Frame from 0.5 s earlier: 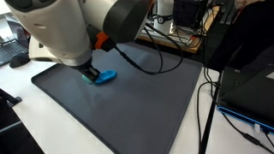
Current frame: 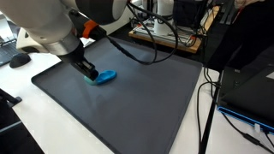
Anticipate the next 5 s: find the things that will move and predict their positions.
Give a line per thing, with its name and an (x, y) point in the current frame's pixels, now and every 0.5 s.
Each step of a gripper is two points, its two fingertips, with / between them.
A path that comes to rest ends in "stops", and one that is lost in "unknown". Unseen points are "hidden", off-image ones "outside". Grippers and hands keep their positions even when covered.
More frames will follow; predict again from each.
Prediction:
teal spoon with black block handle: (90, 76) (87, 74) (84, 71) (80, 70) (77, 69) (75, 68) (77, 68) (77, 67) (77, 66) (80, 65) (81, 65)
gripper: (82, 66)/(90, 72) (79, 64)/(86, 69) (74, 61)/(81, 65) (71, 60)/(77, 63) (68, 59)/(73, 61) (65, 60)/(70, 61) (67, 59)/(72, 59) (68, 59)/(74, 60) (67, 57)/(72, 57) (71, 57)/(75, 57) (76, 58)/(78, 57)

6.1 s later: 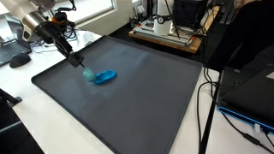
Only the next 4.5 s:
teal spoon with black block handle: (83, 67) (81, 69) (79, 67) (81, 57) (88, 43) (101, 32) (106, 18) (106, 4) (105, 1) (107, 1)
gripper: (77, 62)/(78, 60) (77, 64)/(78, 62) (73, 62)/(74, 60) (73, 50)/(76, 49) (81, 36)/(86, 35) (93, 24)/(99, 24) (98, 8)/(106, 7) outside outside outside

